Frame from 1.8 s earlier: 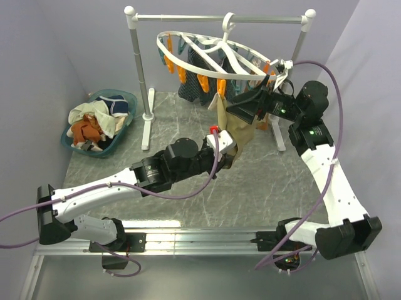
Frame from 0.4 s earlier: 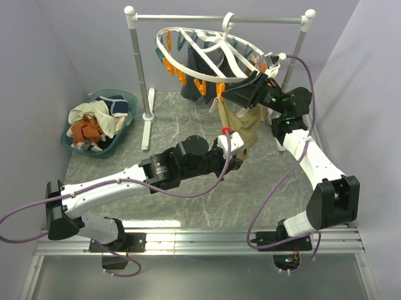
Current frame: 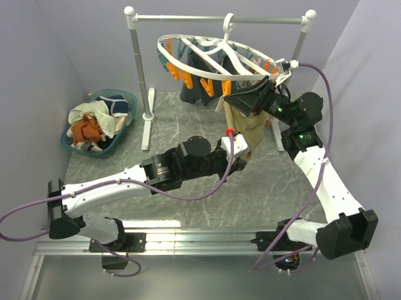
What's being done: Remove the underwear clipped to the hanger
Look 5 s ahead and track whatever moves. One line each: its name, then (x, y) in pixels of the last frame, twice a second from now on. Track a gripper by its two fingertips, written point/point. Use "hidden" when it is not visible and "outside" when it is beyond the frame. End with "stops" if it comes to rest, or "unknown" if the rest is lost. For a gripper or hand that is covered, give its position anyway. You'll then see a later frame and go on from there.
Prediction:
white oval clip hanger: (217, 60) (219, 60) (211, 59) (210, 59) (209, 59) (208, 55) stops
olive underwear: (246, 124) (246, 124) (243, 124) (243, 128) (244, 131) (242, 128) (237, 131) (231, 133) (226, 136) (226, 137) (223, 142)
rust orange underwear: (263, 97) (265, 98) (254, 94) (252, 94) (250, 95) (247, 98) (250, 100) (250, 102) (256, 108) stops
dark striped underwear: (210, 77) (212, 79) (204, 75) (202, 78) (199, 80) (206, 73) (210, 76) (210, 75) (213, 77) stops
robot's left gripper: (247, 163)/(247, 163) (250, 163)/(250, 163) (247, 167)/(247, 167) (239, 168)/(239, 168) (230, 165)/(230, 165) (227, 161)/(227, 161) (224, 164)/(224, 164) (216, 160)/(216, 160) (209, 162)/(209, 162) stops
robot's right gripper: (225, 96)/(228, 92) (219, 96)/(222, 94) (219, 88)/(217, 88) (218, 90)/(216, 89) (218, 86)/(217, 85) (218, 89)/(223, 89) (240, 114)/(253, 111) (254, 119)/(269, 117) (251, 107)/(259, 105) (252, 93)/(255, 91) (250, 92)/(252, 90)

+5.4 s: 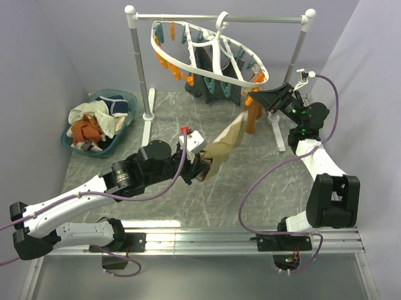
olive underwear: (221, 148) (180, 174) (115, 139) (98, 121) (86, 125) (81, 126) stops
rust orange underwear: (253, 108) (253, 105) (257, 103) (256, 98) (258, 97) (256, 96) (255, 94) (249, 103) (238, 123) (238, 126) (238, 127)
dark striped underwear: (214, 76) (215, 76) (213, 76) (212, 75) (210, 74) (209, 75) (206, 76) (210, 79) (227, 81) (235, 81) (236, 82)
robot's left gripper: (209, 164)/(209, 164) (184, 145)/(184, 145) (96, 102)/(96, 102) (76, 85)/(76, 85) (77, 118)/(98, 108) (88, 109)/(109, 98) (125, 119)/(144, 115) (171, 127)/(187, 135) (207, 144)/(221, 160) (226, 145)/(240, 163) (226, 146)/(234, 155)
robot's right gripper: (250, 93)/(251, 92) (249, 94)/(253, 93) (250, 103)/(260, 101) (249, 113)/(262, 114) (267, 112)/(286, 117) (260, 107)/(279, 110) (258, 99)/(259, 99) (244, 110)/(244, 110) (230, 128)/(230, 128) (225, 137)/(225, 137) (226, 140)/(226, 140)

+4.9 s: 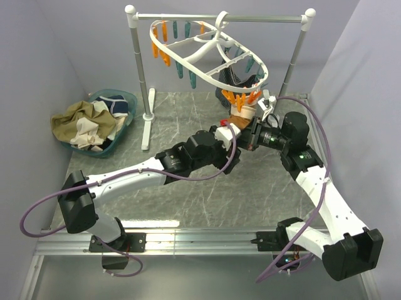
rust orange underwear: (238, 127) (238, 127) (237, 126) (239, 127) (240, 127) (241, 127) (241, 130) (238, 133) (231, 133) (218, 135) (216, 139)
dark striped underwear: (236, 82) (236, 82) (236, 81) (236, 80) (235, 80) (238, 80) (239, 80) (235, 80) (238, 84) (238, 94) (243, 95)
robot's left gripper: (225, 145)/(239, 160) (230, 152)/(230, 152) (225, 162)/(225, 162) (234, 169)/(234, 169) (237, 170)/(237, 170) (238, 170)/(238, 170) (241, 169)/(241, 169) (234, 167)/(234, 167) (212, 164)/(212, 164) (188, 165)/(188, 165) (175, 167)/(175, 167)
robot's right gripper: (225, 139)/(225, 139) (226, 142)/(229, 142) (241, 131)/(255, 128) (246, 118)/(263, 115) (235, 108)/(247, 105) (230, 101)/(242, 97) (233, 98)/(236, 98) (229, 102)/(243, 99) (254, 98)/(271, 96) (258, 101)/(275, 101) (249, 106)/(262, 105)

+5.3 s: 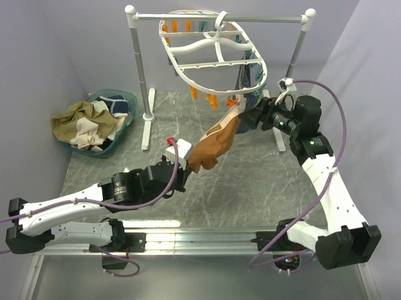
rust orange underwear: (215, 141) (221, 139) (227, 137) (231, 134) (231, 133) (233, 133) (234, 134) (235, 136) (238, 134) (228, 134) (212, 141)
dark striped underwear: (246, 95) (249, 93) (246, 95) (249, 96) (248, 97) (249, 96) (248, 97) (242, 100) (249, 99) (246, 106) (241, 112)
robot's left gripper: (190, 169)/(191, 169) (211, 166)/(211, 166) (221, 154)/(229, 160) (217, 144)/(239, 160) (220, 149)/(225, 152) (223, 149)/(224, 149) (226, 154)/(227, 155) (227, 154)/(228, 155) (231, 153)/(231, 154) (213, 151)/(214, 152) (203, 157)/(204, 158)
robot's right gripper: (239, 115)/(251, 113) (220, 137)/(228, 138) (221, 141)/(221, 141) (219, 142)/(219, 142) (218, 144)/(218, 144) (220, 135)/(230, 137) (241, 117)/(260, 117) (244, 110)/(264, 110) (245, 105)/(263, 104) (246, 104)/(257, 103) (236, 114)/(238, 115)

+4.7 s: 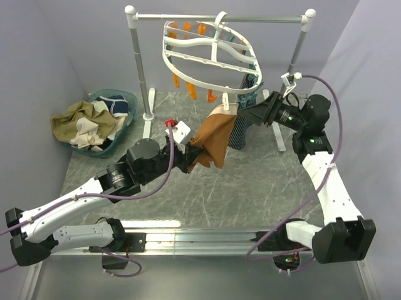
white oval clip hanger: (212, 58) (209, 56) (210, 57) (208, 56) (204, 56) (201, 56) stops
rust orange underwear: (214, 138) (211, 143) (212, 146) (214, 146) (215, 147) (215, 147) (215, 148) (213, 152) (179, 146) (123, 125) (103, 121)
dark striped underwear: (242, 112) (241, 111) (241, 114) (241, 113) (238, 110) (235, 109) (236, 111) (233, 110) (230, 112) (225, 112) (229, 114)
robot's left gripper: (202, 148)/(203, 149) (203, 160)/(204, 161) (205, 162)/(205, 163) (208, 165)/(208, 165) (208, 165)/(209, 166) (208, 165)/(209, 166) (209, 166)/(209, 167) (207, 169)/(208, 170) (190, 173)/(191, 174) (117, 129)/(118, 129) (92, 113)/(93, 112)
robot's right gripper: (238, 111)/(243, 110) (229, 116)/(230, 117) (219, 107)/(220, 110) (215, 95)/(214, 100) (211, 93)/(210, 97) (206, 99)/(208, 104) (205, 100)/(205, 101) (204, 99)/(204, 101) (204, 99)/(204, 101) (205, 103)/(206, 104) (206, 107)/(207, 108)

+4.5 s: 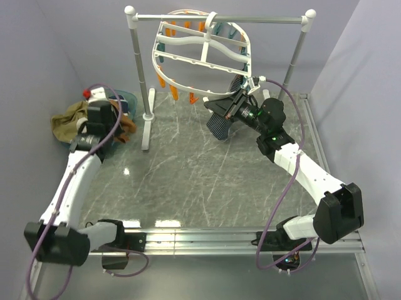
white oval clip hanger: (202, 54) (201, 55) (193, 56) (188, 57) (186, 57) (185, 55) (183, 52) (188, 55) (199, 57) (212, 56) (210, 58)
rust orange underwear: (120, 123) (101, 121) (93, 116) stops
dark striped underwear: (225, 112) (230, 114) (222, 113) (219, 115) (220, 115) (220, 114) (219, 115) (230, 117) (239, 120) (242, 124) (242, 124)
robot's left gripper: (114, 126)/(115, 126) (91, 114)/(94, 113) (95, 113)/(117, 106) (172, 143)/(189, 154) (203, 137)/(219, 151) (224, 129)/(224, 129) (222, 142)/(222, 142) (239, 142)/(239, 142) (251, 156)/(251, 156) (249, 159)/(249, 159) (250, 161)/(250, 161)
robot's right gripper: (205, 103)/(206, 105) (205, 107)/(207, 108) (202, 105)/(203, 106) (199, 105)/(200, 106) (199, 104)/(199, 105) (200, 104)/(200, 105) (206, 104)/(208, 109) (233, 103)/(242, 105) (242, 103)/(258, 101) (233, 107)/(243, 102) (228, 105)/(235, 101)

